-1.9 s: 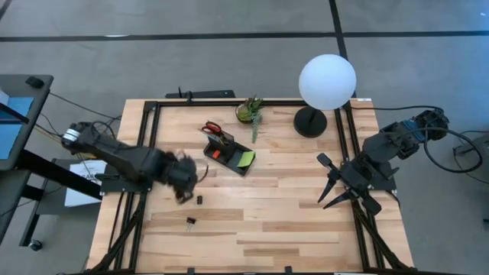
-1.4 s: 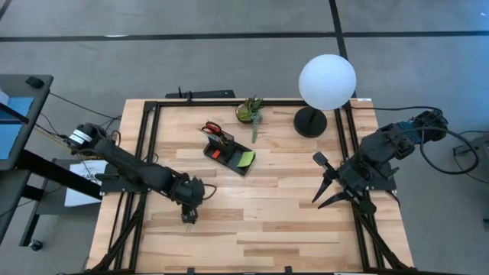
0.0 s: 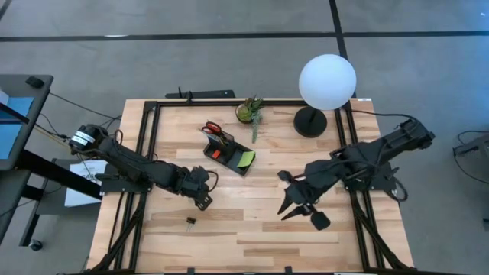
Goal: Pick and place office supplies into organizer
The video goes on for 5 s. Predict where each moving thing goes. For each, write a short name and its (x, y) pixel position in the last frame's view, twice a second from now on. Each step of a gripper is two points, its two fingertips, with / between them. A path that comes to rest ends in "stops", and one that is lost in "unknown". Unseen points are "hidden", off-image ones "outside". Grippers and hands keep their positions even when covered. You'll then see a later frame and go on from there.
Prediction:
robot's left gripper: (203, 189)/(206, 194) (196, 199)/(197, 204) (197, 191)/(197, 202) (201, 193)/(201, 204) (200, 195)/(200, 205) (204, 194)/(205, 200) (224, 154)/(227, 159) (218, 147)/(222, 153) (216, 148)/(219, 156) (208, 152)/(211, 160) (169, 157)/(175, 163)
robot's right gripper: (283, 219)/(280, 215) (289, 236)/(287, 233) (267, 220)/(262, 216) (273, 213)/(268, 209) (272, 213)/(268, 209) (273, 214)/(268, 210) (273, 215)/(268, 211) (275, 220)/(270, 217) stops

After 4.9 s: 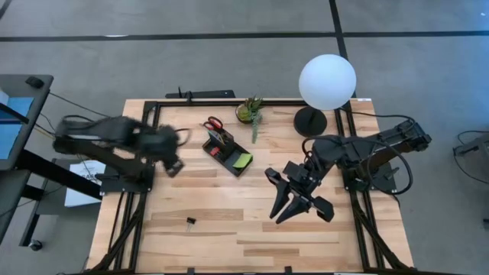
robot's left gripper: (174, 152)/(180, 159) (174, 178)/(179, 183) (179, 211)/(184, 217) (187, 218)/(192, 225) (188, 217)/(194, 223) (188, 216)/(194, 223) (188, 215)/(195, 222) (188, 217)/(195, 223) (188, 218)/(195, 224) (187, 218)/(195, 224) (191, 220)/(198, 225)
robot's right gripper: (276, 223)/(271, 219) (269, 210)/(265, 207) (269, 211)/(265, 206) (269, 210)/(264, 206) (267, 207)/(263, 203) stops

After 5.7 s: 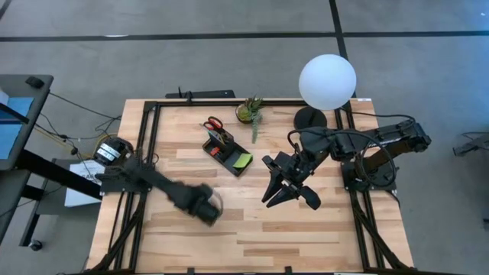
robot's left gripper: (198, 207)/(203, 212) (208, 159)/(213, 164) (216, 143)/(220, 149) (219, 141)/(221, 150) (195, 138)/(199, 148) (160, 108)/(167, 116) (171, 140)/(170, 151) (172, 142)/(169, 152) (172, 137)/(171, 146) (170, 133)/(169, 142) (174, 134)/(174, 142)
robot's right gripper: (267, 207)/(263, 203) (272, 217)/(268, 213) (269, 211)/(265, 207) (269, 211)/(265, 207) (295, 215)/(289, 211) (305, 193)/(301, 188) (305, 173)/(301, 168) (308, 154)/(305, 150) (316, 157)/(313, 154) (330, 159)/(327, 156) (318, 151)/(317, 148)

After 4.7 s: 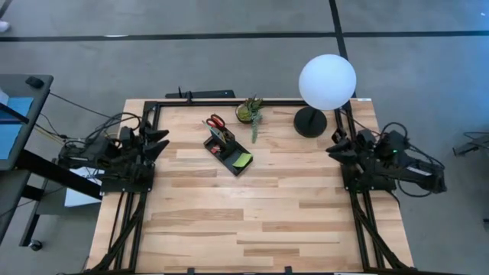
robot's left gripper: (169, 131)/(169, 140) (177, 136)/(177, 144) (187, 146)/(187, 154) (189, 150)/(190, 158) stops
robot's right gripper: (327, 154)/(325, 151) (316, 153)/(314, 149) (310, 157)/(309, 153) stops

